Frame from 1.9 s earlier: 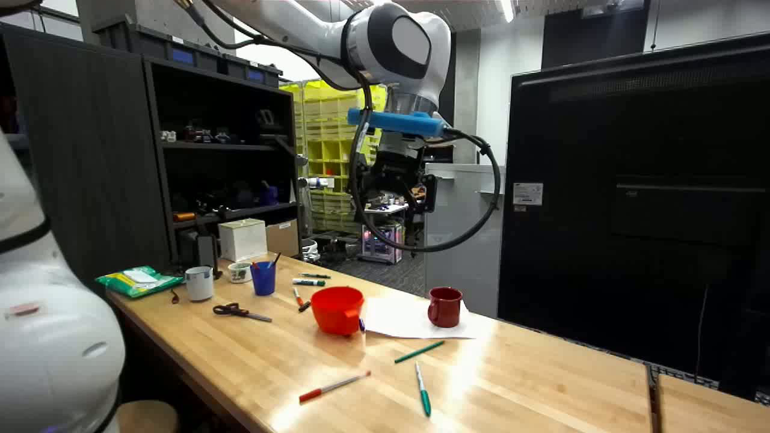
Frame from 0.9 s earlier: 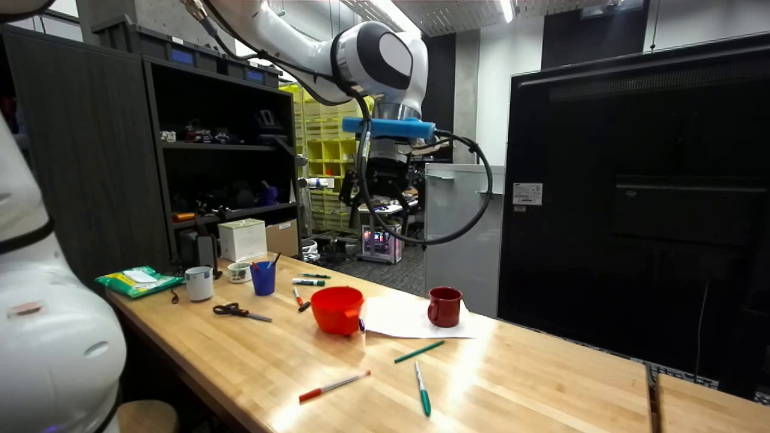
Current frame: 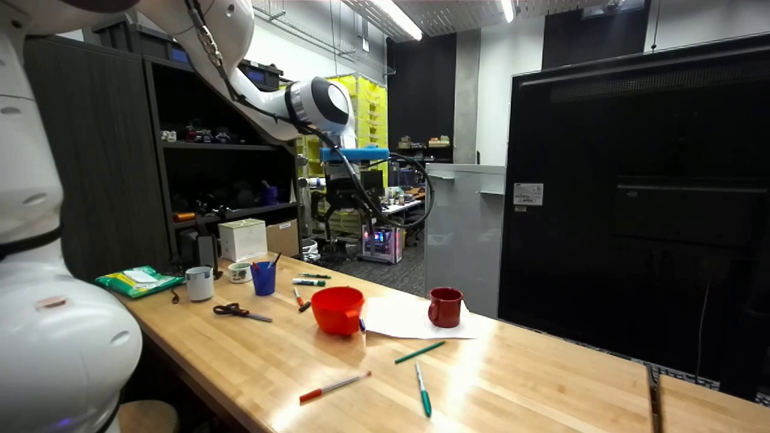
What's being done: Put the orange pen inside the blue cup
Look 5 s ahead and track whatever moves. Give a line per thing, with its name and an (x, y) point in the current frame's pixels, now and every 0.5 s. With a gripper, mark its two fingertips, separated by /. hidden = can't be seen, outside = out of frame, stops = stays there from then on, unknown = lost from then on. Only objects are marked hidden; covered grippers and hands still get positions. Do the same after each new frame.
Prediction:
gripper: (370, 238)/(331, 243) (358, 228)/(327, 236) (350, 225)/(320, 234) (350, 226)/(321, 235) (346, 247)/(320, 255) (336, 258)/(317, 268) (317, 260)/(300, 269) (313, 262)/(295, 272) (316, 263)/(297, 273) (318, 273)/(297, 284) (317, 285)/(295, 295)

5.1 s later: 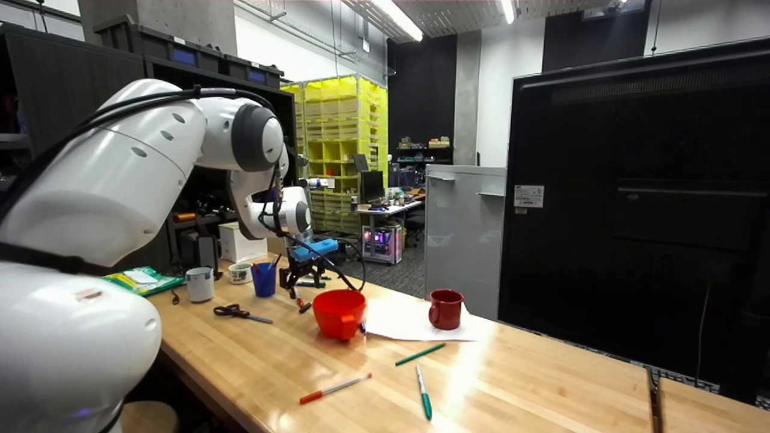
orange pen: (297, 296) (297, 296) (300, 298) (300, 296) (298, 291) (293, 278) (287, 264) (280, 254) stops
gripper: (317, 287)/(295, 297) (315, 293)/(294, 302) (306, 295)/(297, 299) (303, 295)/(300, 297) (301, 293)/(298, 294) (295, 279)/(292, 280) (295, 261)/(293, 262) (285, 252)/(282, 254) (282, 250)/(280, 251) (286, 252)/(285, 254) (282, 246)/(280, 248)

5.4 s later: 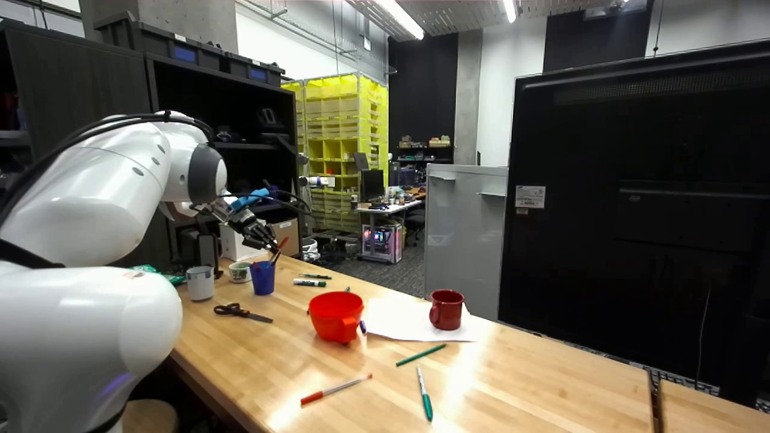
orange pen: (278, 251) (277, 256) (277, 260) (280, 258) (282, 257) (281, 259) (275, 267) (274, 271) stops
gripper: (280, 250)/(279, 251) (279, 259)/(277, 260) (280, 261)/(278, 262) (283, 259)/(276, 264) (287, 255)/(272, 264) (286, 256)/(270, 265) (284, 260)/(268, 268) (285, 254)/(270, 263) (293, 232)/(277, 243) (320, 224)/(299, 235) (341, 247)/(318, 257)

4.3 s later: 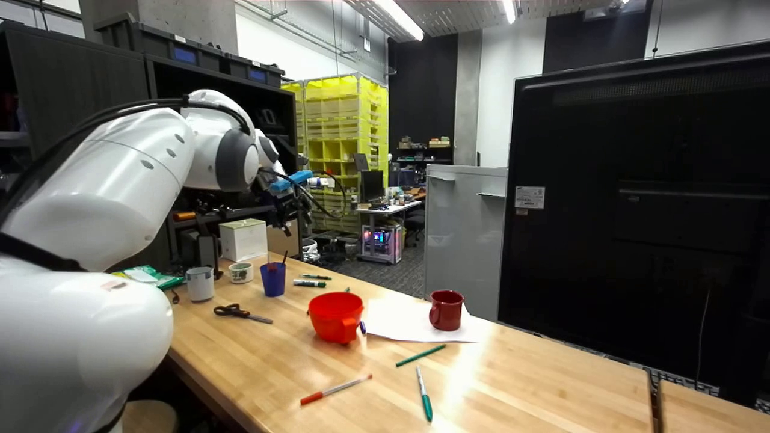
gripper: (309, 223)/(290, 234) (337, 236)/(315, 248) (342, 261)/(316, 269) (340, 259)/(314, 268) (342, 262)/(316, 270) (345, 259)/(319, 266) (340, 258)/(313, 264) (336, 259)/(309, 264) (337, 261)/(310, 266) (333, 266)/(306, 267) (331, 257)/(303, 257)

